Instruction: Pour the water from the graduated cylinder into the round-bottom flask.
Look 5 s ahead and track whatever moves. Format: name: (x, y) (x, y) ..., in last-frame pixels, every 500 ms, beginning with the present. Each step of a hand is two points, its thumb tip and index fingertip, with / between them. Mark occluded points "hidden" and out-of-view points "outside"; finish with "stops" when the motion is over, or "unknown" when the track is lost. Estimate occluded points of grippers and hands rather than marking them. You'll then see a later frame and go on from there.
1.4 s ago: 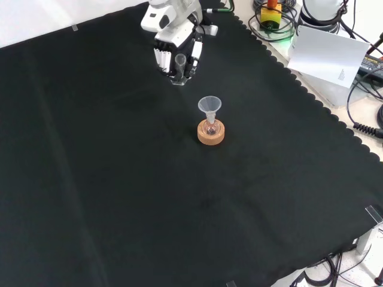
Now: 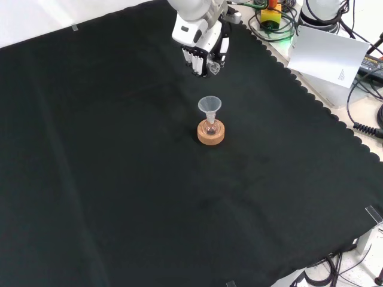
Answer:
clear graduated cylinder: (209, 65) (211, 67) (210, 70) (210, 72) (209, 75) stops
white five-fingered robot hand: (218, 65)/(204, 74) (220, 67)/(205, 77) (218, 70)/(205, 81) (218, 71)/(205, 82) (216, 73)/(204, 83) stops

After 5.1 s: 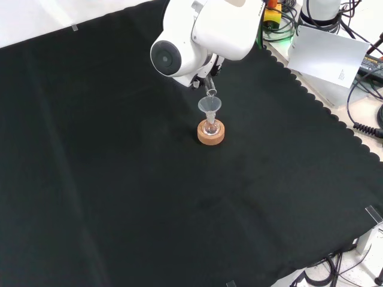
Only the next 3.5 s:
clear graduated cylinder: (207, 76) (207, 76) (206, 76) (207, 77) (208, 77) (209, 78) (208, 72) (203, 67)

